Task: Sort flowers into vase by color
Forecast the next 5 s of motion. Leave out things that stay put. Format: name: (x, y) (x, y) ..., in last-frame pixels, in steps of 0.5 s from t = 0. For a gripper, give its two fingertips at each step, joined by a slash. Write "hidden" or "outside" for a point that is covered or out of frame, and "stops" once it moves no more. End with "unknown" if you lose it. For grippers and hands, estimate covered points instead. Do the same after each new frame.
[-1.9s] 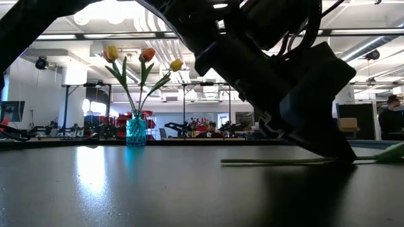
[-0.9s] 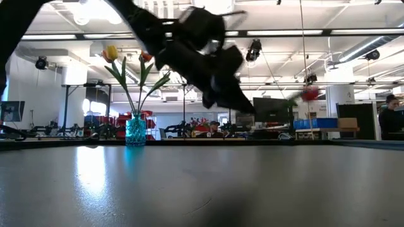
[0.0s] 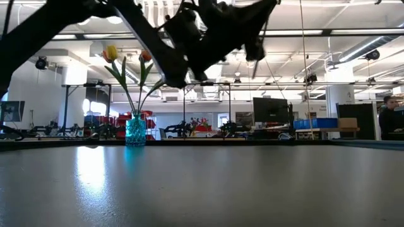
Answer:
red tulip with green stem: (266, 22) (312, 24) (333, 28) (338, 32) (345, 23) (359, 28) (392, 28) hidden hidden hidden hidden
left gripper: (276, 1)/(274, 0) outside outside (340, 0)/(336, 0) (348, 13)/(346, 12) (354, 67)/(354, 61) (338, 73)/(337, 70) (317, 77)/(315, 75) (287, 83)/(286, 81) (266, 79)/(265, 77) (264, 84)/(263, 82)

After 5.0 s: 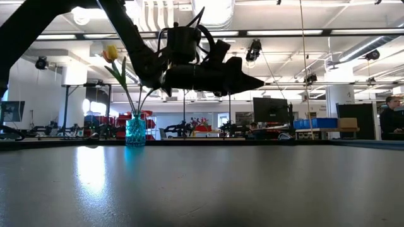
left gripper: (264, 84)/(263, 82) (242, 76)/(241, 73) (219, 67)/(218, 65) (196, 59)/(195, 56) (173, 51)/(172, 47) (168, 49)/(167, 45) (162, 48)/(161, 44) (144, 49)/(143, 46) (126, 50)/(125, 47) (118, 56)/(117, 52) (113, 59)/(111, 56)
right gripper: outside outside outside outside outside outside outside outside (274, 40)/(275, 37) (288, 54)/(289, 51) (301, 59)/(302, 55)

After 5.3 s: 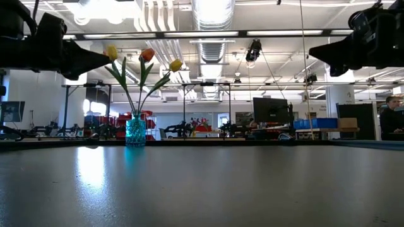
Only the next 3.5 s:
left gripper: (111, 61)/(110, 58) (109, 67)/(108, 65) (111, 76)/(109, 74) (112, 85)/(111, 82) (113, 89)/(111, 86) stops
right gripper: (309, 53)/(310, 50) (307, 68)/(309, 65) (306, 73)/(307, 70) (305, 78)/(306, 75) stops

